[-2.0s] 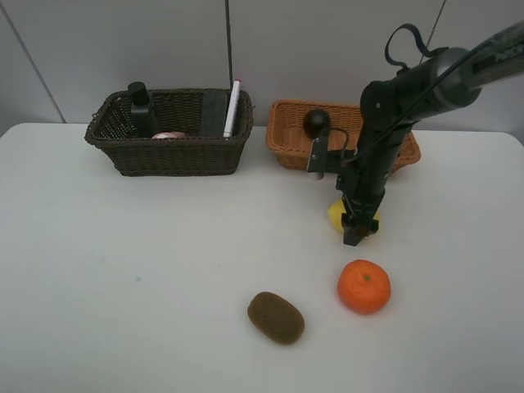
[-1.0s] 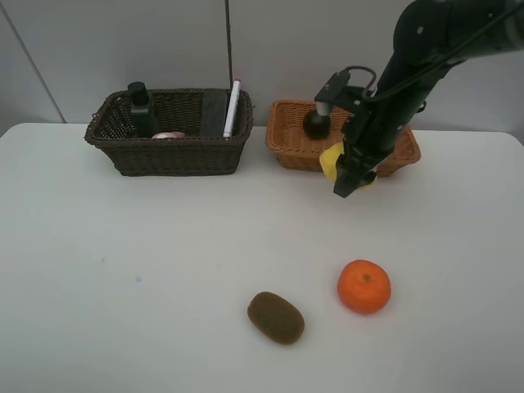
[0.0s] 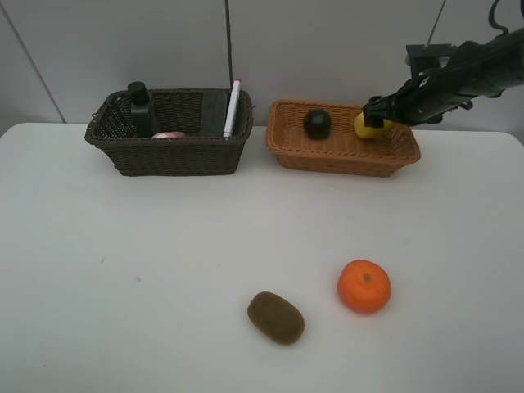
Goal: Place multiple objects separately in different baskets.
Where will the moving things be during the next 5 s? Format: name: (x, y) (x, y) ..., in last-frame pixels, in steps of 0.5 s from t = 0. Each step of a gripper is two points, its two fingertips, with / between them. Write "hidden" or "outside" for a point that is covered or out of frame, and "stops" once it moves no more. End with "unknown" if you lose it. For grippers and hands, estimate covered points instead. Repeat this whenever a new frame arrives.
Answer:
yellow lemon: (372, 125) (373, 130) (374, 135) (374, 135) (374, 135) (374, 135) (374, 135) hidden (379, 135) stops
orange fruit: (363, 287) (363, 287) (363, 287) (363, 287) (363, 287) (366, 288) (373, 293) (370, 208) (356, 135) (350, 124) (349, 120)
black robot gripper: (369, 125)/(377, 120) (385, 158)/(419, 160) (400, 191)/(461, 200) (351, 267)/(412, 261) (340, 287)/(399, 278) (340, 302)/(396, 293) (346, 314)/(399, 302) (345, 225)/(394, 217) (334, 142)/(377, 141) (330, 123)/(371, 126) (319, 164)/(366, 157)

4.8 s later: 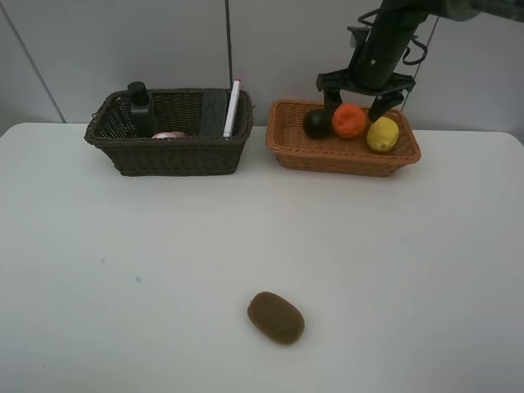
brown kiwi: (276, 318) (276, 318) (276, 318) (276, 318) (276, 318) (292, 250) (309, 177) (326, 104) (332, 119) (335, 142) (335, 142)
black robot gripper: (330, 115)/(372, 121) (307, 216)/(360, 196) (291, 272)/(340, 242) (278, 310)/(316, 278) (265, 349)/(293, 313) (278, 276)/(307, 249) (294, 193)/(325, 177) (309, 111)/(343, 104) (320, 116)/(359, 113) (342, 129)/(388, 129) (442, 110)/(495, 123)

